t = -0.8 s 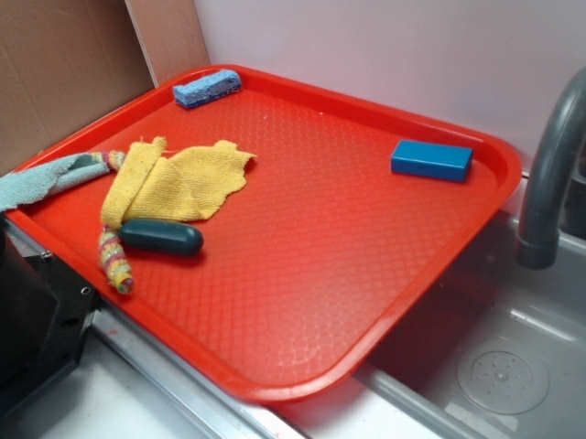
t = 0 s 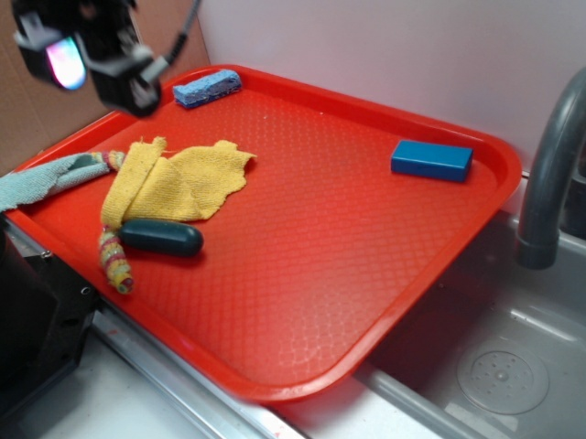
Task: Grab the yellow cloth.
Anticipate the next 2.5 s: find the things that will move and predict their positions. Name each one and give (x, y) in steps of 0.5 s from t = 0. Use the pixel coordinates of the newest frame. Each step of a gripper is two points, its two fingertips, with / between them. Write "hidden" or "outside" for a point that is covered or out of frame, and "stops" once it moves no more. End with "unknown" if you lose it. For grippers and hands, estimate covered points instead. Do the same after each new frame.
yellow cloth: (176, 182) (176, 182) (179, 183) (181, 180) (155, 122) (165, 67)
multicolored twisted rope: (114, 210) (114, 210) (118, 215) (123, 214) stops
robot's right gripper: (74, 84)/(135, 102) (125, 159)/(191, 163) (147, 184)/(199, 193) (171, 184)/(197, 190) (152, 112)/(171, 121) (159, 50)/(177, 60)

